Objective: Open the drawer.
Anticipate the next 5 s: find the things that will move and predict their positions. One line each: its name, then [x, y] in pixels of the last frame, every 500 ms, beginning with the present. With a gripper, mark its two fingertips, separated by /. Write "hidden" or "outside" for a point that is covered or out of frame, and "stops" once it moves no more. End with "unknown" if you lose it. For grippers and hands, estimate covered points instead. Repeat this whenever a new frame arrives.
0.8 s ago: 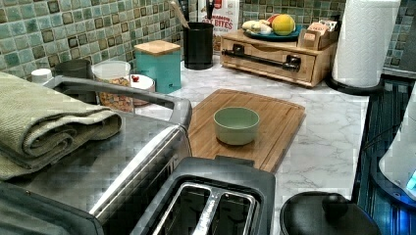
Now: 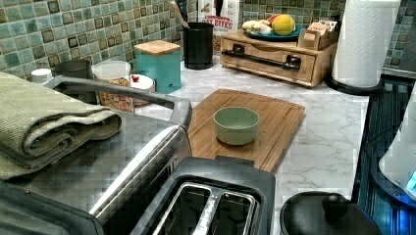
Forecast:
black robot gripper: [218, 16]/[235, 1] [212, 28]/[234, 16] [222, 45]/[240, 34] [234, 43]/[252, 32] [241, 46]/[259, 35] [242, 57]/[258, 45] [242, 67]/[258, 55] [241, 67]/[257, 55] [240, 64]/[256, 51] [239, 68]/[255, 56] [229, 72]/[248, 62]

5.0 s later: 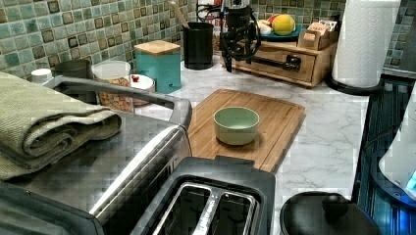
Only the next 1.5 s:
black robot gripper: [229, 72]/[248, 62] [213, 82]/[233, 73] [197, 92]/[219, 83] [184, 99]/[207, 91]

